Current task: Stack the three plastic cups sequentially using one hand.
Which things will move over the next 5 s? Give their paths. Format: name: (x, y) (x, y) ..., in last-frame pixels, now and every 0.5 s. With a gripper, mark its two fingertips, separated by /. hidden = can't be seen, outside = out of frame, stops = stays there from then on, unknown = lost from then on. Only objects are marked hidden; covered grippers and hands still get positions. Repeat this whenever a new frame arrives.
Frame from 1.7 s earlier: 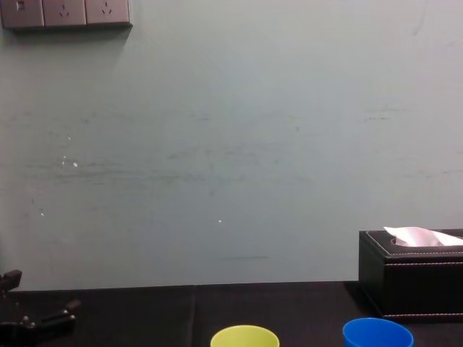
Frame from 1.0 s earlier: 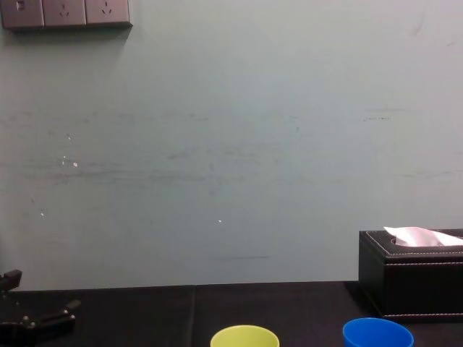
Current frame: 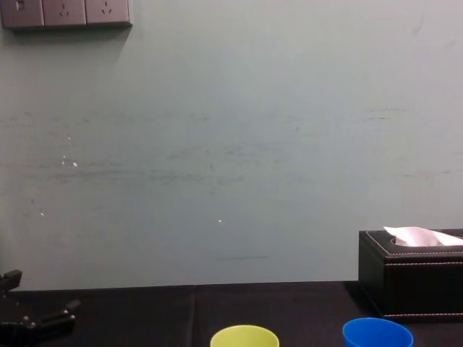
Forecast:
purple plastic cup: hidden hidden hidden hidden hidden hidden hidden (357, 313) (305, 270) (264, 269) (249, 283)
right gripper: outside outside outside outside outside outside outside (346, 335)/(370, 301) (290, 276)/(317, 247) (248, 274)/(276, 247) (233, 289)/(260, 262)

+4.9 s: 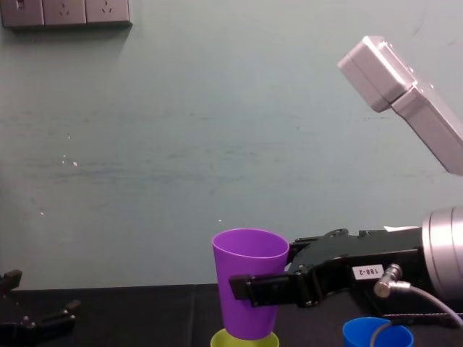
purple plastic cup: (250, 280) (245, 292) (242, 301) (244, 310) (244, 314) (244, 316) (244, 326) (244, 336) stops
right gripper: (234, 287)/(261, 260) (229, 299)/(256, 270) (226, 309)/(253, 280) (228, 322)/(255, 292) (227, 327)/(255, 297) (228, 325)/(257, 295) (229, 315)/(267, 282) (231, 305)/(277, 269) (276, 278)/(320, 244) (348, 278)/(391, 243) (419, 322)/(452, 287)

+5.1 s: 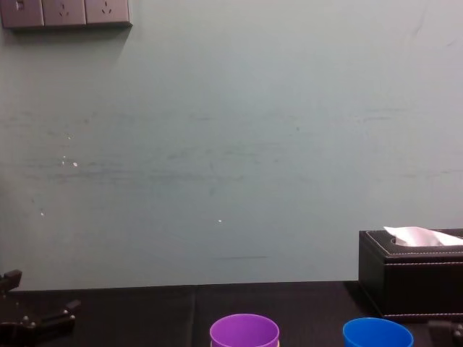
right gripper: (433, 333)/(462, 298) outside outside outside (396, 346)/(418, 346) (377, 346)/(402, 345) (367, 346)/(393, 345) (362, 346)/(388, 345) (362, 346)/(386, 346) (363, 346)/(384, 346) (364, 345)/(387, 334)

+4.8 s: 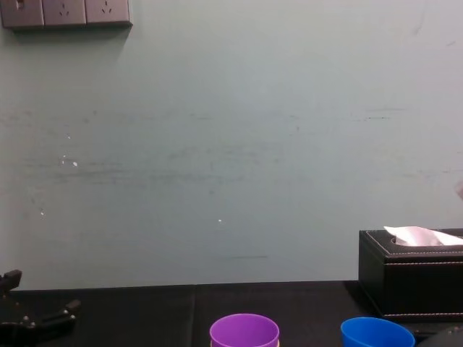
blue plastic cup: (377, 340) (385, 325) (372, 262) (320, 236) (278, 257) (261, 272) (255, 285) (250, 292) (246, 300) (247, 304) (245, 321)
right gripper: (363, 346)/(383, 346) (365, 342)/(393, 314) (350, 260)/(381, 238) (298, 233)/(331, 213) (255, 257)/(287, 233) (238, 273)/(269, 247) (231, 286)/(261, 259) (227, 294)/(256, 266) (223, 303)/(253, 275) (224, 308)/(254, 280) (221, 310)/(261, 277)

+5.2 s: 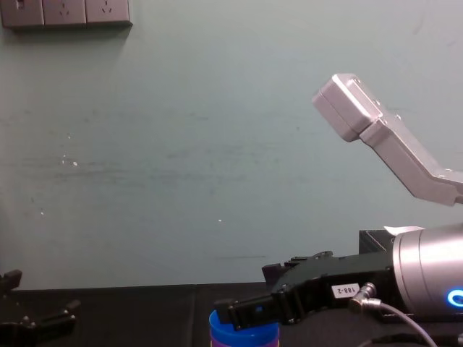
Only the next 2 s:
right gripper: (219, 312)/(266, 275) (230, 299)/(277, 264) (275, 273)/(323, 242) (329, 269)/(379, 242) (352, 293)/(403, 266)

